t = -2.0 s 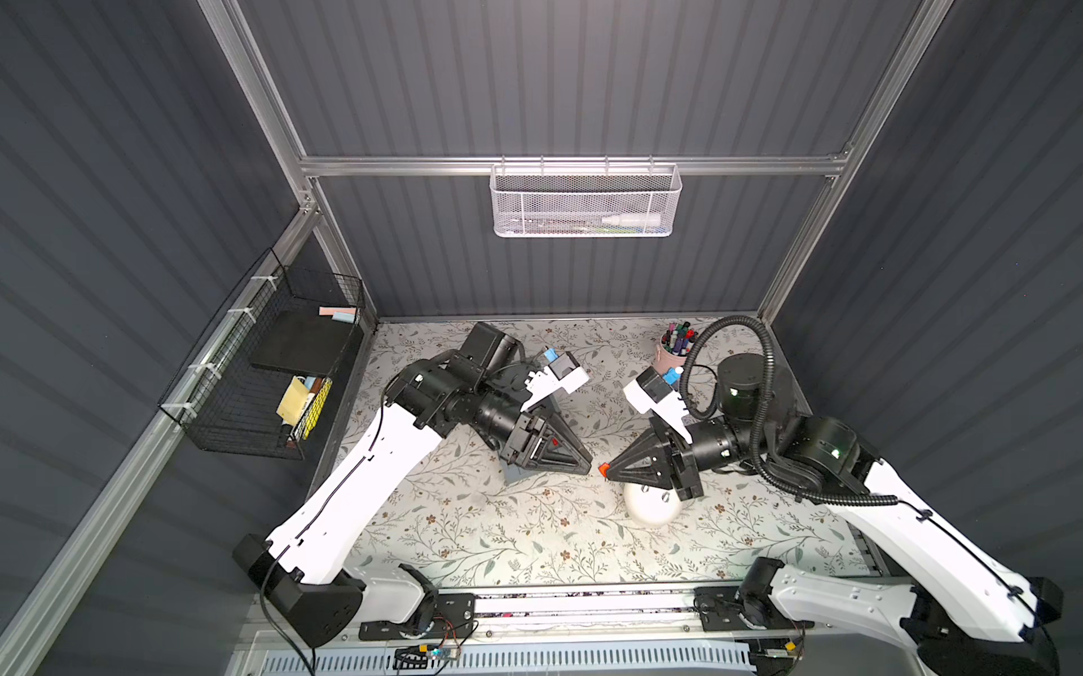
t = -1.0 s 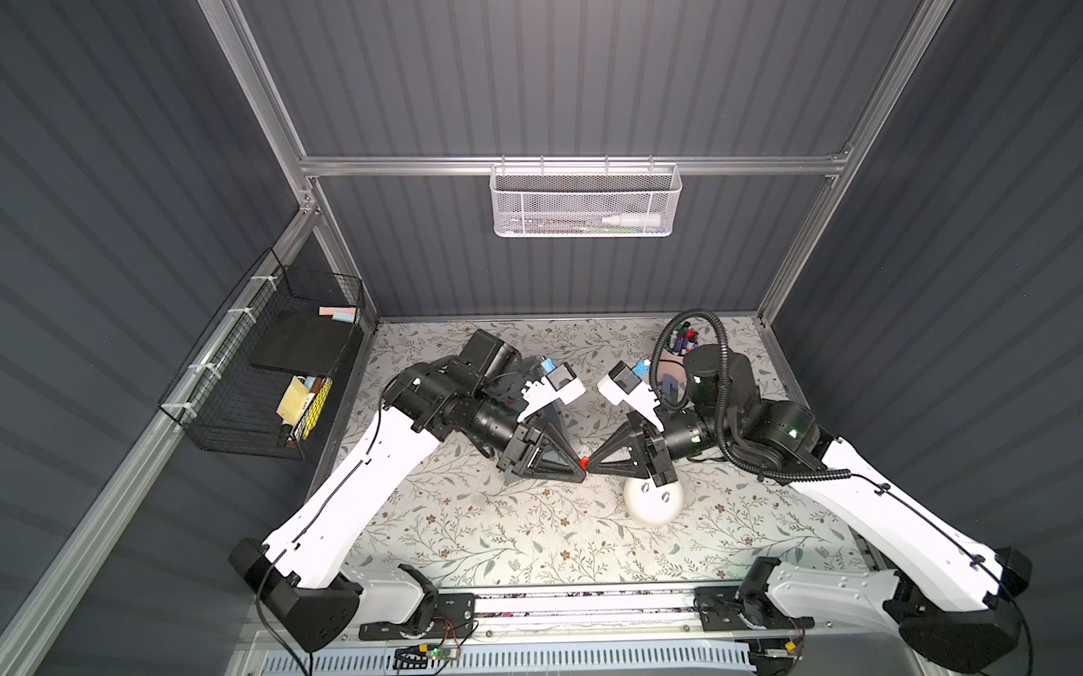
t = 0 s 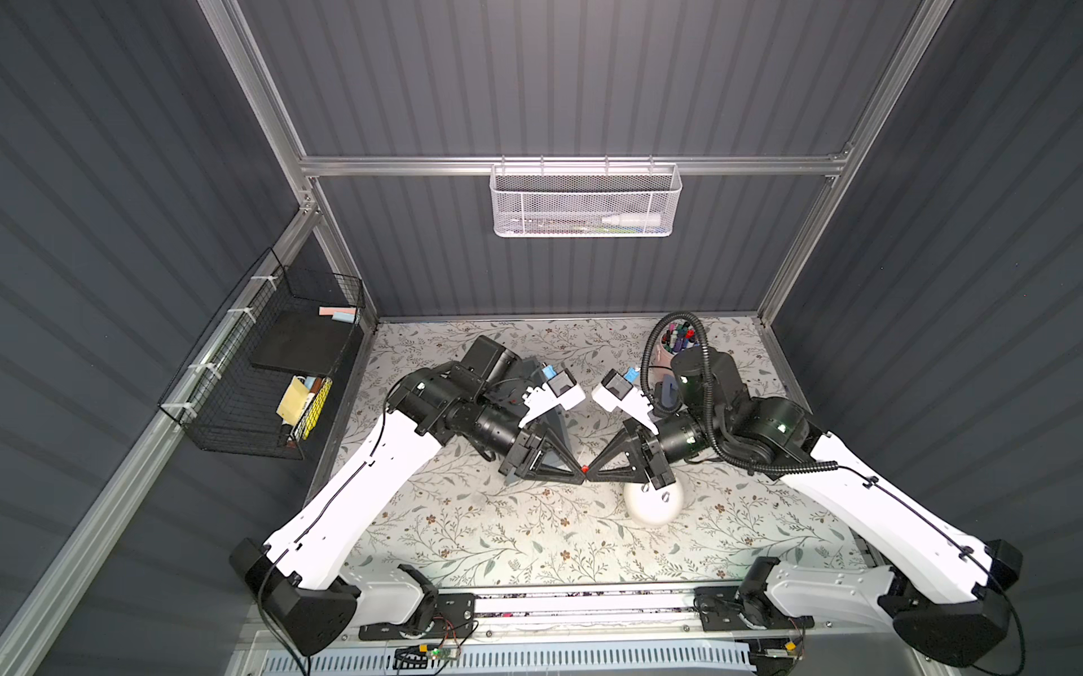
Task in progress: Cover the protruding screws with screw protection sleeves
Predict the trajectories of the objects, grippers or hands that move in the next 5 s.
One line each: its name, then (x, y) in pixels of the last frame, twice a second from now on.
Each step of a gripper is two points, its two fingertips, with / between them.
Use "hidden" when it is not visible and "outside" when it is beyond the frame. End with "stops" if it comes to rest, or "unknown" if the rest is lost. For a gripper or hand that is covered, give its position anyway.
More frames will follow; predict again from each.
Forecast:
red screw sleeve: (585, 470) (587, 471) (587, 464) (584, 426) (582, 390) stops
robot's left gripper: (583, 477)/(582, 481) (583, 478)/(583, 479) (581, 469)/(581, 471) (592, 408)/(592, 410) (580, 393)/(581, 395) stops
robot's right gripper: (587, 476)/(587, 476) (589, 477)/(589, 477) (597, 460)/(597, 441) (602, 405)/(604, 392) (598, 387)/(599, 374) (591, 391)/(593, 377) (589, 394)/(590, 381) (584, 396)/(584, 392) stops

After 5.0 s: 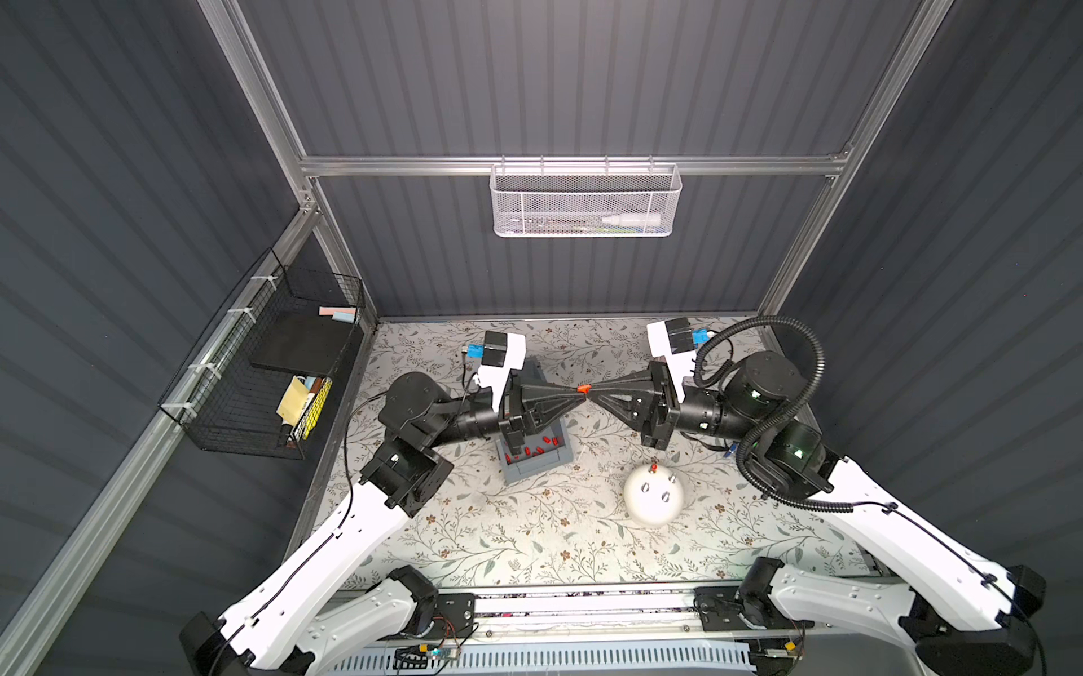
red screw sleeve: (584, 389) (586, 390) (626, 399) hidden hidden hidden hidden hidden hidden hidden hidden
robot's left gripper: (584, 395)/(584, 397) (585, 394)/(585, 396) (553, 375)/(579, 420) (478, 408)/(518, 433) (458, 434)/(501, 448) (461, 438)/(503, 456) (471, 440)/(510, 463) stops
robot's right gripper: (587, 393)/(587, 392) (591, 394)/(591, 394) (622, 399)/(622, 399) (681, 437)/(681, 437) (701, 455)/(701, 455) (687, 454)/(687, 454) (687, 493)/(687, 493) (677, 495)/(677, 495) stops

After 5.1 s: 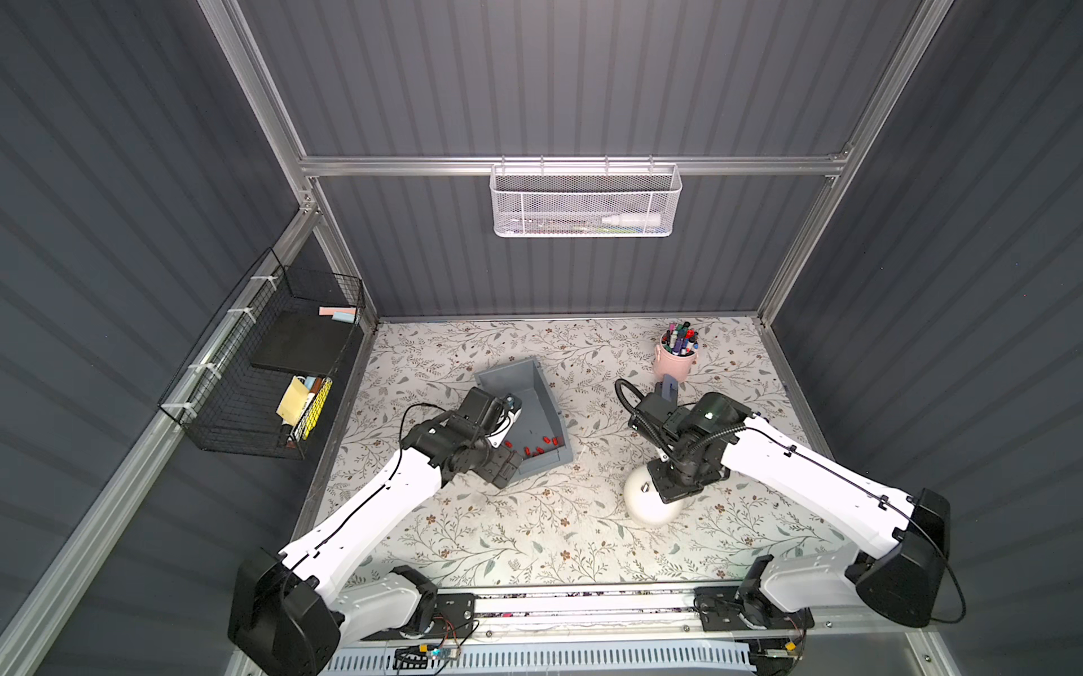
robot's left gripper: (475, 439)/(512, 466) (476, 439)/(513, 466) (476, 439)/(513, 467) (477, 439)/(513, 467) (476, 438)/(512, 466) (454, 431)/(493, 456) (439, 449)/(475, 450) (451, 455)/(485, 451) stops
robot's right gripper: (674, 490)/(674, 490) (671, 491)/(671, 491) (670, 493)/(670, 493) (665, 491)/(674, 488) (669, 492)/(671, 492) (646, 449)/(654, 446) (538, 422)/(546, 418) (506, 430)/(512, 427) (502, 439)/(508, 435) stops

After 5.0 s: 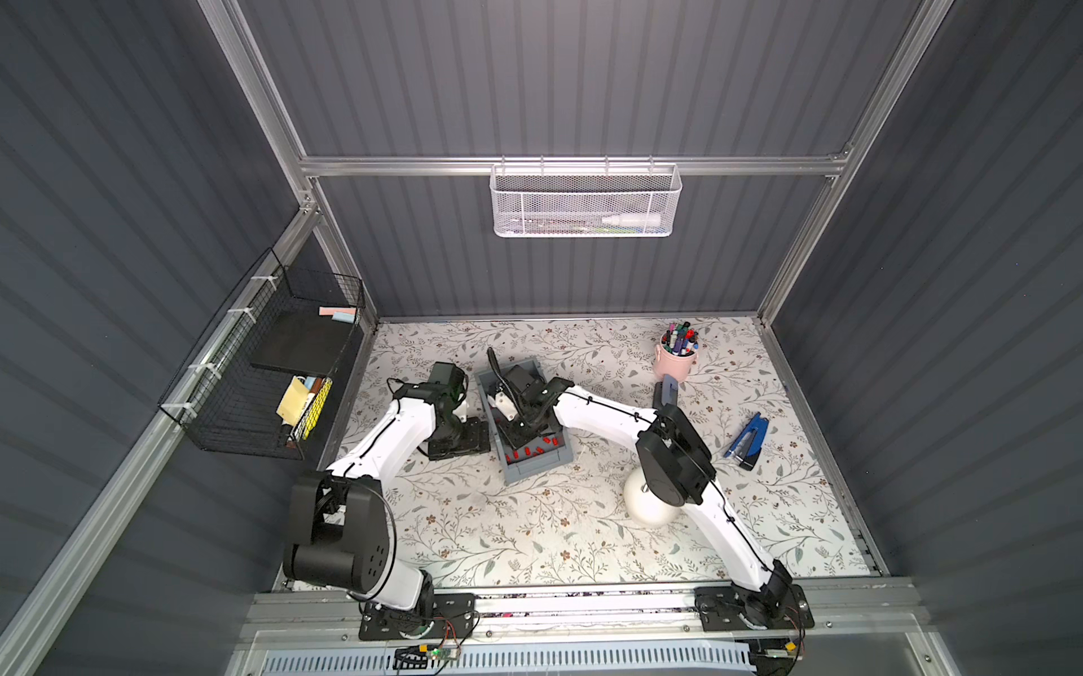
red screw sleeve: hidden hidden hidden hidden (523, 414) (543, 402) (552, 398) (558, 396) (563, 393) (564, 387) (566, 378)
robot's left gripper: (453, 455)/(487, 449) (453, 454)/(487, 448) (453, 454)/(487, 448) (453, 454)/(487, 447) (458, 441)/(493, 438) (519, 402)/(530, 406) (554, 393)/(554, 400) (556, 398)/(557, 404) (557, 388)/(558, 392) (558, 384)/(559, 386) (561, 374)/(561, 375)
robot's right gripper: (505, 443)/(508, 441) (504, 439)/(507, 437) (503, 442)/(507, 439) (506, 438)/(506, 438) (509, 407)/(509, 407) (541, 395)/(541, 395) (553, 378)/(553, 378) (555, 382)/(555, 382) (559, 381)/(559, 381) (559, 378)/(559, 378) (562, 368)/(562, 368)

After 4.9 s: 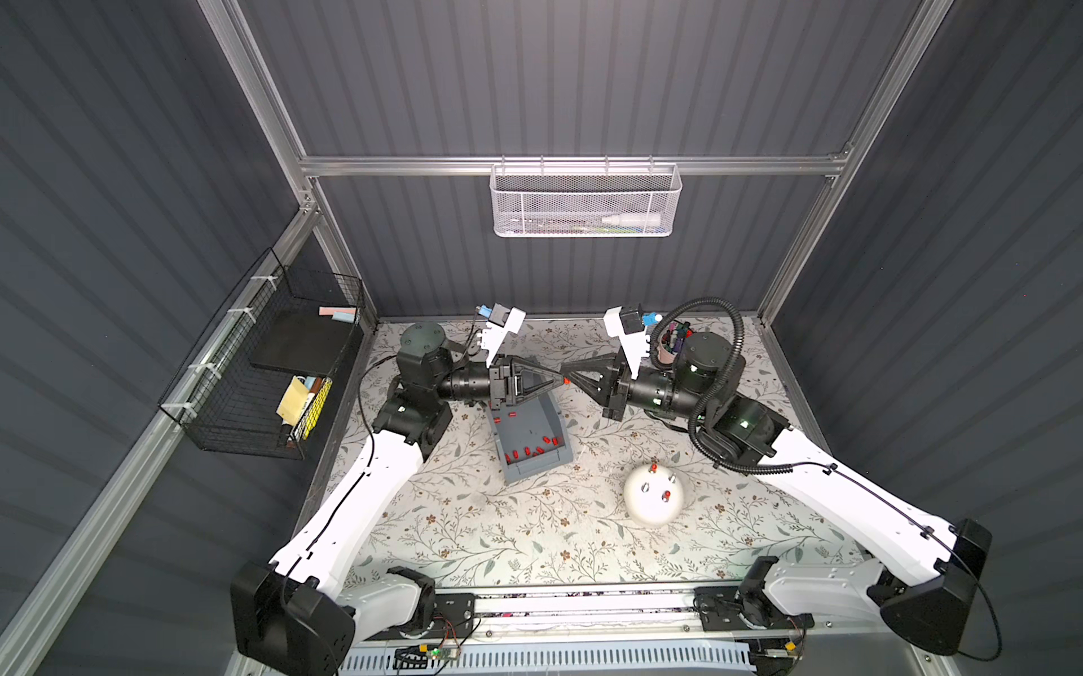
red screw sleeve: (565, 380) (567, 368) (563, 363) (561, 359) (556, 346) (555, 341) (554, 337) (555, 338) (559, 340) (563, 343) (566, 376)
robot's left gripper: (560, 376)/(561, 378) (563, 365)/(563, 366) (562, 361)/(562, 361) (558, 357)/(558, 357) (550, 343)/(550, 344) (548, 338)/(548, 339) (550, 341)/(550, 341) (551, 341)/(551, 341) (551, 341)/(551, 341) (547, 352)/(553, 360) (535, 403)/(536, 429)
robot's right gripper: (561, 371)/(561, 371) (563, 359)/(563, 359) (561, 354)/(561, 354) (556, 362)/(560, 356) (558, 365)/(562, 358) (554, 355)/(558, 349) (553, 351)/(556, 346) (555, 346)/(555, 344) (555, 345)/(555, 345) (563, 347)/(563, 347) (576, 382)/(576, 382)

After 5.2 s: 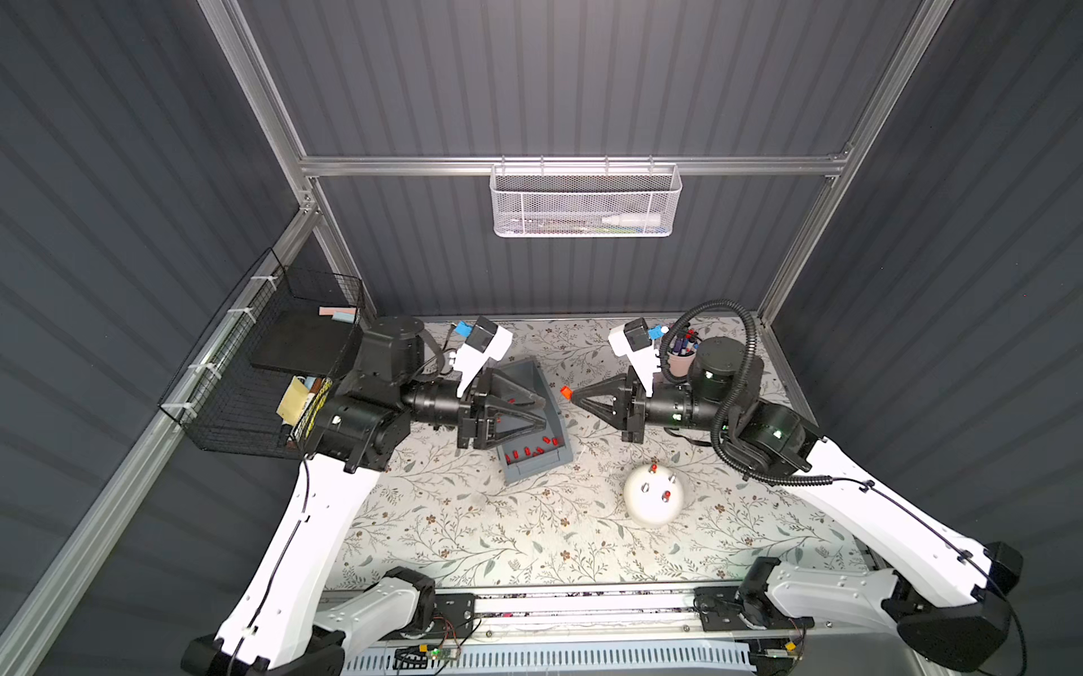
red screw sleeve: (567, 392) (558, 406) (567, 420) (575, 435) (579, 441) (579, 441) hidden hidden hidden hidden hidden
robot's left gripper: (543, 403)/(543, 423) (549, 405)/(550, 414) (549, 407)/(551, 416) (476, 451)/(496, 460) (446, 461)/(468, 470) stops
robot's right gripper: (573, 397)/(573, 397) (564, 411)/(564, 411) (558, 415)/(558, 415) (577, 451)/(586, 446) (586, 409)/(597, 408) (574, 439)/(585, 439) (578, 448)/(587, 447) stops

